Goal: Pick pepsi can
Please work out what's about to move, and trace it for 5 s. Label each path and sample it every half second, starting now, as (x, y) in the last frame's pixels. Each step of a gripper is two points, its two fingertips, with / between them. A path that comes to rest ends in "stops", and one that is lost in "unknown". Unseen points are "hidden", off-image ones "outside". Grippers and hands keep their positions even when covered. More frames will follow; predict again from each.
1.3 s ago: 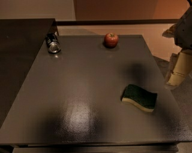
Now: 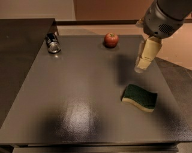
robot gripper: (139, 71)/(136, 25) (123, 65)/(125, 24) (108, 62)/(116, 25) (96, 59)/(108, 26) (84, 56)/(100, 27) (74, 53)/(95, 30) (65, 52)/(92, 32) (58, 52)/(90, 34) (56, 52)/(89, 35) (52, 50)/(87, 35) (48, 48)/(85, 36)

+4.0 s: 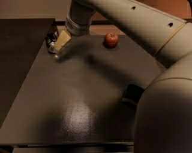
dark blue pepsi can: (53, 43) (53, 43) (53, 43) (53, 43) (53, 43) (53, 43) (54, 42) (55, 42) (55, 40) (55, 36) (55, 33)
robot gripper: (56, 52)/(89, 35) (52, 50)/(87, 35) (48, 48)/(85, 36) (43, 46)/(81, 36) (38, 46)/(76, 36) (37, 47)/(74, 37) (41, 48)/(71, 39) (47, 49)/(66, 43) (50, 48)/(65, 43) (50, 43)/(65, 38) (51, 42)/(65, 36)

